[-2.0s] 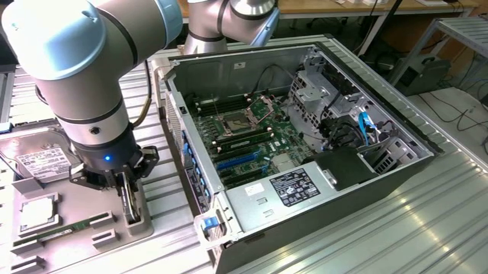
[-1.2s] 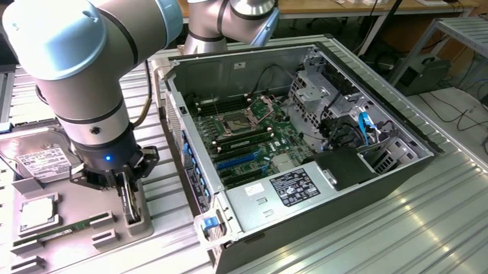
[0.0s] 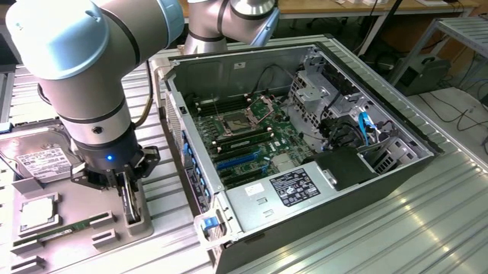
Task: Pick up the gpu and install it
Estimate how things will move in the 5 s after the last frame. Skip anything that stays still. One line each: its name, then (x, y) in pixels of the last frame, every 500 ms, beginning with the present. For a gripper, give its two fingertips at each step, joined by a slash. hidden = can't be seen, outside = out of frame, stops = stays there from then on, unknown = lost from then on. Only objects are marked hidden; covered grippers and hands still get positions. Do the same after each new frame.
graphics card: (127, 190) (127, 190) (127, 190) (127, 189) (126, 188) (125, 186) (124, 183) (123, 181) (122, 178) (120, 176) (118, 170)
gripper: (134, 189)/(124, 192) (134, 189)/(124, 192) (135, 190)/(124, 193) (134, 189)/(124, 192) (134, 188)/(123, 191) (133, 186)/(123, 189) (132, 183)/(121, 186) (131, 181)/(120, 184) (130, 178)/(119, 181) (129, 174)/(118, 177) (128, 171)/(117, 174)

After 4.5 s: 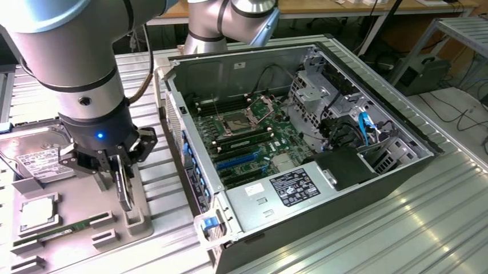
graphics card: (120, 176) (118, 170) (115, 164) (113, 158) (110, 152) (107, 145) (104, 138) (100, 126) (104, 112) (139, 92) (164, 80)
gripper: (129, 174)/(118, 177) (128, 171)/(117, 174) (126, 166)/(114, 169) (124, 160)/(112, 163) (121, 152)/(109, 155) (119, 145)/(105, 148) (116, 138)/(102, 141) (114, 131)/(100, 134) (110, 119)/(94, 122) (129, 92)/(113, 94) (170, 85)/(156, 87)

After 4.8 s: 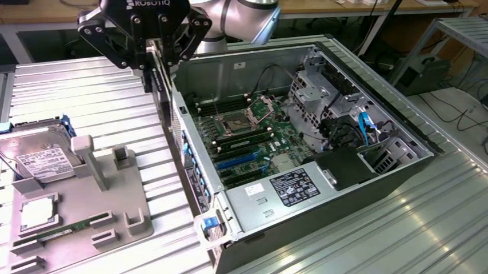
graphics card: (160, 81) (170, 80) (181, 79) (190, 78) (199, 78) (212, 76) (223, 74) (233, 73) (242, 72) (249, 71) (256, 70)
gripper: (153, 88)/(138, 90) (181, 83)/(168, 86) (188, 83)/(175, 85) (192, 85)/(179, 87) (203, 84)/(190, 86) (213, 82)/(201, 85) (223, 81)/(211, 83) (231, 80)/(220, 82) (240, 79)/(229, 81) (247, 78)/(236, 80) (253, 77)/(243, 79)

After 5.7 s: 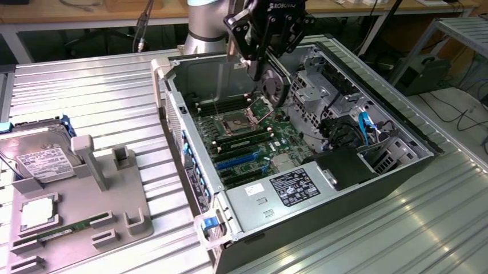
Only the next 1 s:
graphics card: (268, 69) (273, 69) (279, 68)
gripper: (263, 75)/(253, 78) (270, 75)/(261, 77) (276, 74)/(266, 77)

